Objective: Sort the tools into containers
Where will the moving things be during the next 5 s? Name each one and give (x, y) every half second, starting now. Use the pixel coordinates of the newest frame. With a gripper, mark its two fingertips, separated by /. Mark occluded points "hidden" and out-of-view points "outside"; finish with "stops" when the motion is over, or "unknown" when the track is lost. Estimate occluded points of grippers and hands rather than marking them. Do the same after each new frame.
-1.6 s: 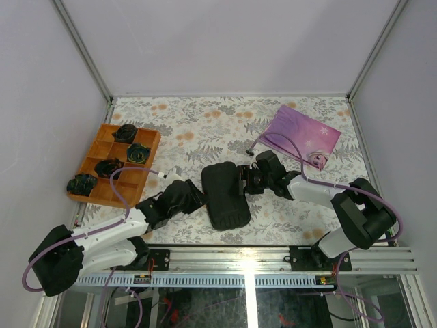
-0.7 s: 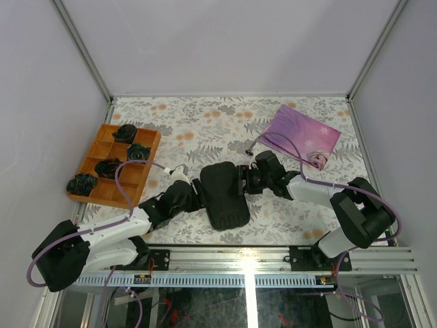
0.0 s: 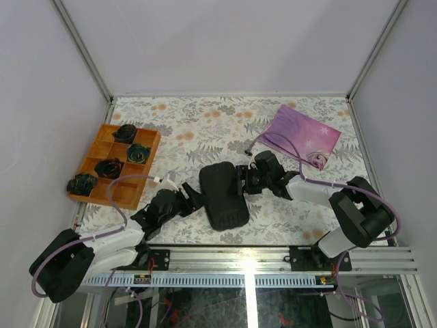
robot's left gripper: (199, 203)/(209, 197) (200, 202)/(207, 197) (200, 201)/(206, 197) (196, 202)/(202, 197) (197, 200)/(198, 199) (192, 202)/(194, 201) (191, 201)/(192, 200) (191, 200)/(193, 199) (195, 198)/(198, 196) (197, 197)/(200, 195) (199, 196)/(202, 194)

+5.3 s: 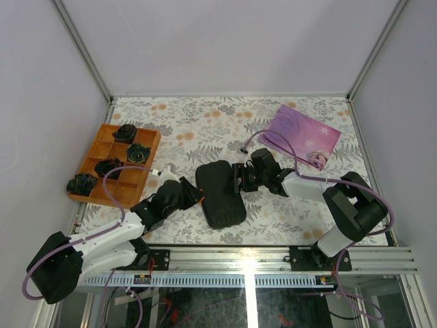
robot's left gripper: (200, 196)/(205, 193) (199, 196)/(206, 192) (198, 198)/(208, 193) (195, 201)/(208, 193) (193, 203)/(206, 195) (193, 205)/(207, 197) (194, 205)/(208, 196) (198, 203)/(209, 196) (198, 197)/(213, 189) (182, 172)/(203, 165) (153, 170)/(176, 164)
robot's right gripper: (225, 191)/(236, 190) (225, 191)/(236, 190) (222, 191)/(234, 189) (221, 191)/(233, 189) (221, 191)/(232, 189) (221, 191)/(232, 189) (221, 191)/(232, 189) (221, 190)/(233, 188) (226, 188)/(240, 186) (248, 175)/(270, 170) (284, 172)/(309, 169)

